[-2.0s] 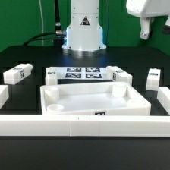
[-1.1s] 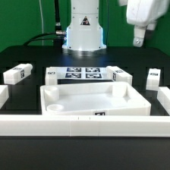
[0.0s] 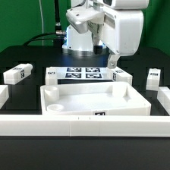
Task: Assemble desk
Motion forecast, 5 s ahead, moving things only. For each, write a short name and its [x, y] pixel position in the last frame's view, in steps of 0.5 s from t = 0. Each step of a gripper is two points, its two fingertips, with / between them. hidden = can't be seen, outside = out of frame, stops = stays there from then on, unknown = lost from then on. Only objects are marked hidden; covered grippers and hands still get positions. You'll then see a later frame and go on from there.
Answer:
white square tabletop: [92, 100] [92, 100] [92, 100] [92, 100] [92, 100] [93, 100] [97, 101] [110, 103] [118, 104] [117, 104] [116, 104]
gripper: [109, 66]/[98, 54] [105, 72]/[93, 60] [97, 90]/[87, 76] [95, 95]/[86, 81] [91, 89]/[90, 87] [90, 89]/[89, 87] [97, 89]/[97, 87] [115, 92]/[115, 90] [120, 92]/[120, 90] [121, 94]/[118, 83] [125, 79]/[123, 66]

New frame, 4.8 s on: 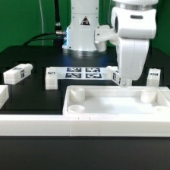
gripper: [124, 84]/[121, 70] [125, 80]/[123, 67] [123, 77]/[129, 66] [122, 76]/[137, 67] [123, 72]/[149, 69] [129, 70]/[157, 71] [136, 73]/[164, 74] [134, 72]/[162, 73] [138, 74]/[166, 73] [137, 77]/[164, 77] [140, 81]/[166, 81]

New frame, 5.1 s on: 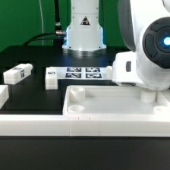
white table leg: hidden hidden hidden [153, 61] [154, 54] [155, 50] [157, 51] [159, 57] [156, 54] [161, 58] [162, 61]
gripper: [141, 82]/[167, 82] [148, 83]/[160, 84] [148, 82]/[159, 82] [146, 63]/[158, 62] [144, 64]/[157, 62] [147, 50]/[161, 47] [148, 49]/[163, 46] [149, 40]/[165, 37] [148, 33]/[165, 30] [154, 32]/outside [156, 35]/outside

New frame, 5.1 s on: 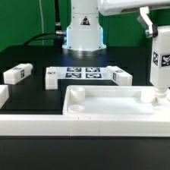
white table leg: [162, 61] [165, 66] [168, 70] [165, 77] [166, 81] stops
gripper: [157, 36]/outside [162, 40]/outside [165, 44]/outside [163, 52]/outside [164, 57]/outside [165, 57]/outside [155, 58]/outside [155, 48]/outside [154, 50]/outside [151, 56]/outside [154, 61]/outside

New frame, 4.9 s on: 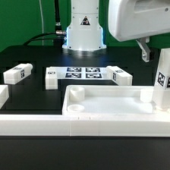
gripper: [152, 60]/outside [158, 61]/outside [163, 60]/outside [158, 58]/outside [158, 57]/outside [164, 56]/outside [155, 54]/outside [152, 57]/outside [154, 60]/outside [160, 61]/outside [165, 60]/outside

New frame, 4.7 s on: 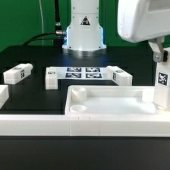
gripper: [164, 60]/outside [164, 60]/outside [161, 59]/outside [161, 59]/outside [161, 58]/outside [152, 57]/outside [153, 60]/outside [162, 61]/outside [168, 61]/outside [168, 61]/outside [163, 61]/outside

